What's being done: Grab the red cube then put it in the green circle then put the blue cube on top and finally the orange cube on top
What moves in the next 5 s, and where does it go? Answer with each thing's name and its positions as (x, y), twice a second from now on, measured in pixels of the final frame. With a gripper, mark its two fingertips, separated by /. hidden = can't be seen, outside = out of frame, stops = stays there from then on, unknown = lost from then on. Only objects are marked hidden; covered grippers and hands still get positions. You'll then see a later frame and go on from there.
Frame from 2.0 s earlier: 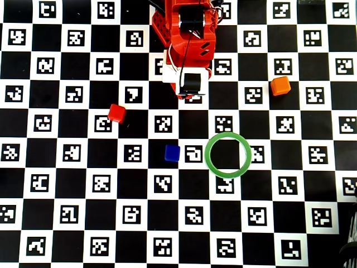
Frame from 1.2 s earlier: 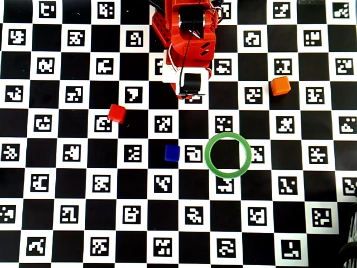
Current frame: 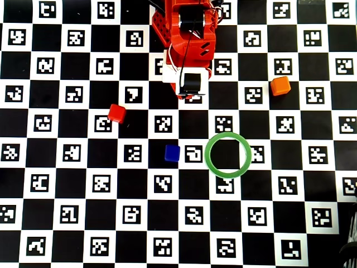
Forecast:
red robot gripper: (184, 98)/(180, 97) (184, 98)/(180, 97) (184, 96)/(180, 94) (164, 97)/(163, 90) (142, 106)/(142, 89) (117, 120)/(120, 89) (113, 128)/(116, 94) (114, 135)/(117, 99) (116, 142)/(118, 105) (113, 142)/(118, 106) (110, 142)/(119, 106)

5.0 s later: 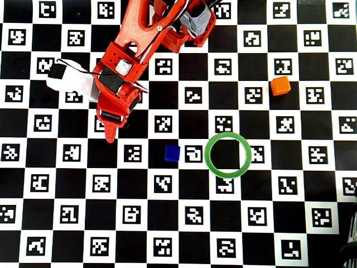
red robot gripper: (110, 142)/(119, 106) (112, 132)/(119, 106) (114, 123)/(119, 107) (129, 129)/(132, 115) (190, 141)/(190, 127) (236, 149)/(234, 135) (234, 159)/(233, 145) (232, 162)/(232, 147) (231, 163)/(230, 147) (229, 167)/(229, 147) (228, 177)/(228, 147)

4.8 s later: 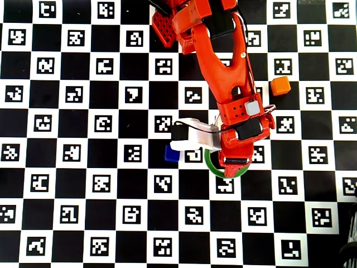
red robot gripper: (229, 176)/(229, 147) (226, 179)/(227, 148) (194, 180)/(196, 141) (167, 172)/(172, 134) (175, 180)/(177, 142) (175, 185)/(177, 146) (171, 186)/(175, 146) (166, 188)/(172, 146) (167, 181)/(172, 146) (170, 161)/(172, 146) (171, 160)/(173, 145)

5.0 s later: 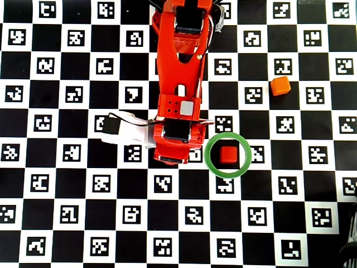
red robot gripper: (171, 160)/(173, 145) (192, 161)/(194, 146) (214, 161)/(214, 146) (235, 161)/(235, 146) (232, 161)/(232, 146) (231, 161)/(231, 145) (230, 160)/(230, 145) (230, 165)/(230, 144) (230, 178)/(230, 144) (231, 180)/(231, 140) (234, 164)/(236, 123)

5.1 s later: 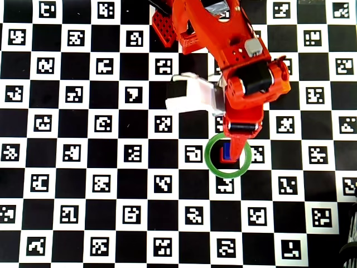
red robot gripper: (234, 160)/(237, 119) (263, 137)/(260, 98) (292, 114)/(284, 77) (301, 107)/(291, 71) (296, 112)/(287, 75) (292, 117)/(282, 79) (291, 117)/(280, 80) (292, 117)/(279, 79) (288, 106)/(279, 78) (284, 94)/(279, 77) (272, 109)/(269, 94)

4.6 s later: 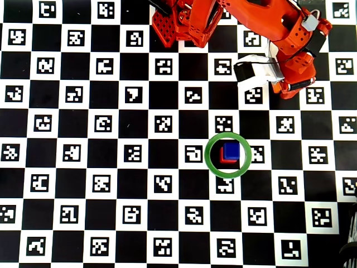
orange cube: (281, 84) hidden hidden hidden hidden hidden hidden hidden (233, 150) stops
red robot gripper: (283, 92)/(279, 77) (269, 113)/(266, 98) (255, 135)/(253, 119) (242, 153)/(242, 137) (236, 158)/(236, 142) (232, 159)/(232, 143) (232, 163)/(233, 143) (234, 170)/(234, 142) (234, 176)/(235, 138) (236, 175)/(233, 135) (206, 146)/(201, 133)

